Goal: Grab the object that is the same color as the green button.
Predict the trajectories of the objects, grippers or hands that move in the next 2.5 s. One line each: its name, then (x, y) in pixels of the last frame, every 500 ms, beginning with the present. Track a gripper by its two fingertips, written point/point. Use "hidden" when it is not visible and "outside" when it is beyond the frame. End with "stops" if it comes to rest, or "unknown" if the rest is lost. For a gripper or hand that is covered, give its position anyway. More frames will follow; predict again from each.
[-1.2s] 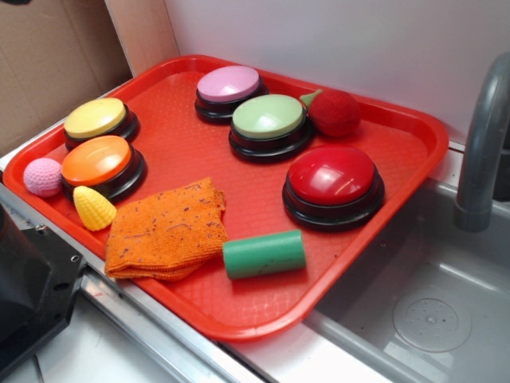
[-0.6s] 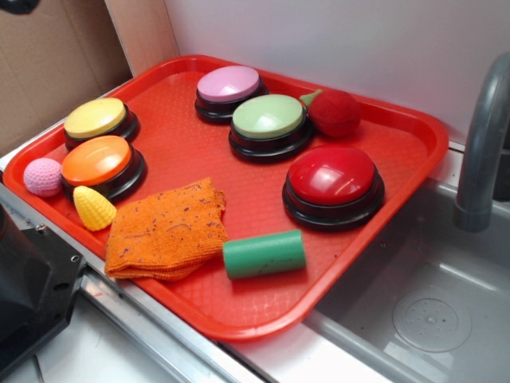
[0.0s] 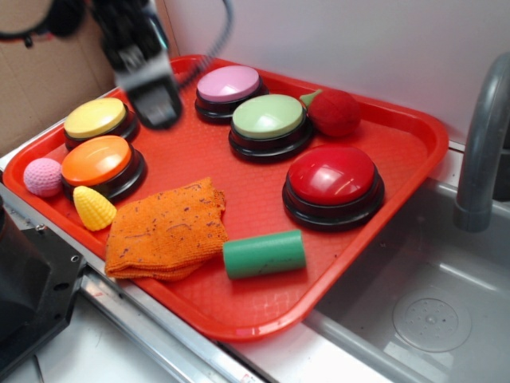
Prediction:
green cylinder: (265, 255) (265, 255) (265, 255) (267, 254) (256, 229) (227, 169)
robot's right gripper: (164, 65)/(173, 112) (236, 167)/(243, 219) (253, 230)/(262, 288) (254, 258)/(265, 307) (254, 263)/(265, 303) (211, 187)/(227, 219)

